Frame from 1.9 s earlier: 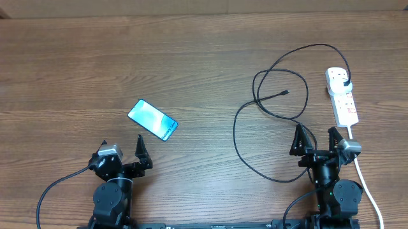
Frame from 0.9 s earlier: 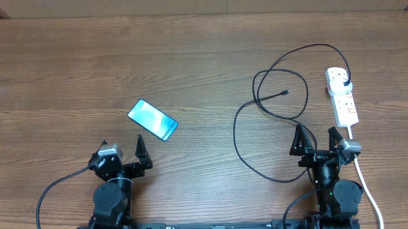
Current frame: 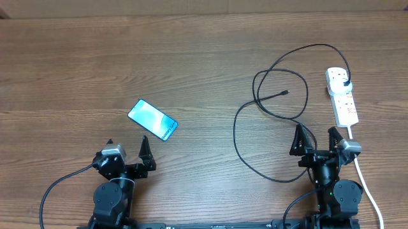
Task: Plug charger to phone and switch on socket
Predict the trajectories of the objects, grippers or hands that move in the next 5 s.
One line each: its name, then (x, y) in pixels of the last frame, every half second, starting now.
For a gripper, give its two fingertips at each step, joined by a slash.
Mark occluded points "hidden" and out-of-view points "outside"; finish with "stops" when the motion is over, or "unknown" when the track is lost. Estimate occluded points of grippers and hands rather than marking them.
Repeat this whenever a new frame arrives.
robot's left gripper: (113, 142)/(145, 138) (112, 145)/(145, 142) (116, 138)/(150, 137) (118, 130)/(153, 128) (137, 124)/(170, 130) (142, 129)/(174, 131) (138, 129)/(170, 126) (124, 115)/(158, 102) (124, 115)/(158, 101) (127, 100)/(160, 87) (133, 97)/(165, 84)

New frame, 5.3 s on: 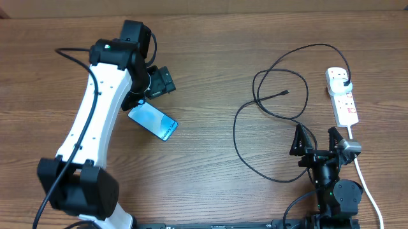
blue-screen smartphone: (153, 120) (153, 120) (153, 120) (153, 120) (153, 120) (153, 120) (153, 120) (153, 120) (155, 121) (162, 119) (172, 118)
robot's left gripper: (137, 105)/(168, 91) (145, 120)/(169, 102) (144, 117)/(167, 99) (145, 120)/(168, 102) (146, 127)/(168, 109) (146, 128)/(168, 110) (147, 132)/(168, 114) (148, 133)/(168, 114) (149, 132)/(167, 119) (154, 127)/(175, 118) (158, 125)/(180, 119)

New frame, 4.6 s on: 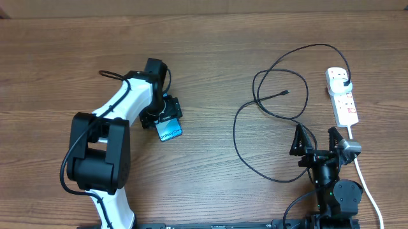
blue-screen smartphone: (165, 118) (174, 118) (179, 117) stops
robot's left gripper: (156, 126)/(178, 118) (160, 125)/(183, 120) (169, 125)/(193, 119) (170, 124)/(197, 117) (169, 123)/(196, 116) (164, 119)/(192, 115) (165, 119)/(191, 115) (166, 121)/(191, 114) (169, 124)/(193, 116) (168, 124)/(192, 115) (167, 120)/(191, 112)

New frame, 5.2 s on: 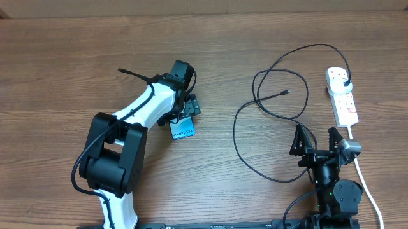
blue-screen smartphone: (180, 116) (180, 116) (179, 116) (180, 118) (182, 122) (183, 126) (184, 129) (187, 130) (182, 124) (180, 117) (184, 115)
robot's left gripper: (167, 120)/(191, 112) (167, 120)/(190, 113) (167, 121)/(190, 114) (169, 121)/(189, 115) (171, 124)/(191, 118) (173, 129)/(193, 123) (175, 132)/(195, 126) (178, 132)/(199, 127) (171, 125)/(192, 120) (169, 120)/(189, 115) (170, 113)/(191, 109)

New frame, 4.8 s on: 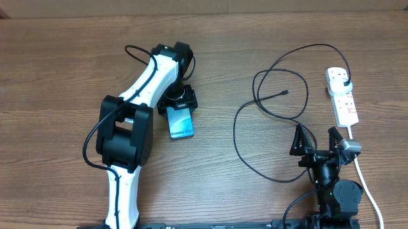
blue-screen smartphone: (179, 114) (191, 115) (205, 117) (215, 118) (218, 115) (219, 114) stops
robot's left gripper: (168, 116)/(189, 112) (181, 116)/(202, 110) (197, 121)/(216, 112) (206, 121)/(224, 110) (211, 121)/(228, 107) (211, 119)/(227, 104) stops
robot's right gripper: (301, 126)/(331, 128) (300, 126)/(331, 128) (300, 126)/(331, 128) (298, 126)/(325, 128) (279, 137)/(285, 135) (278, 139)/(285, 143) (265, 124)/(278, 132) (218, 126)/(242, 130) (209, 116)/(230, 123) (215, 117)/(223, 119) (219, 119)/(219, 119)

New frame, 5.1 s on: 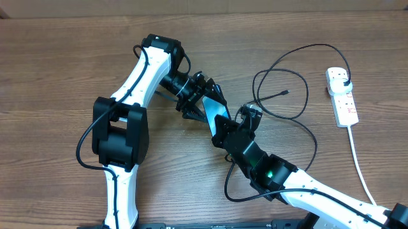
blue-screen smartphone: (217, 111) (230, 115) (266, 114) (263, 117) (260, 118) (260, 119) (259, 120) (240, 121) (217, 121) (208, 123) (202, 124)
robot's left gripper: (210, 119)/(226, 102) (201, 114)/(220, 93) (181, 98)/(200, 88) (169, 134)/(203, 148) (182, 115)/(219, 117) (167, 99)/(204, 94) (160, 108)/(186, 102) (191, 119)/(203, 104) (196, 126)/(206, 105) (197, 125)/(204, 106) (198, 122)/(202, 108)
robot's right gripper: (219, 119)/(219, 119) (237, 120)/(237, 120) (267, 121)/(267, 121) (264, 123)/(264, 123) (263, 124)/(263, 124) (262, 125)/(262, 125) (262, 125)/(262, 125) (241, 126)/(241, 126) (220, 124)/(220, 124) (213, 123)/(213, 123) (205, 129)/(205, 129)

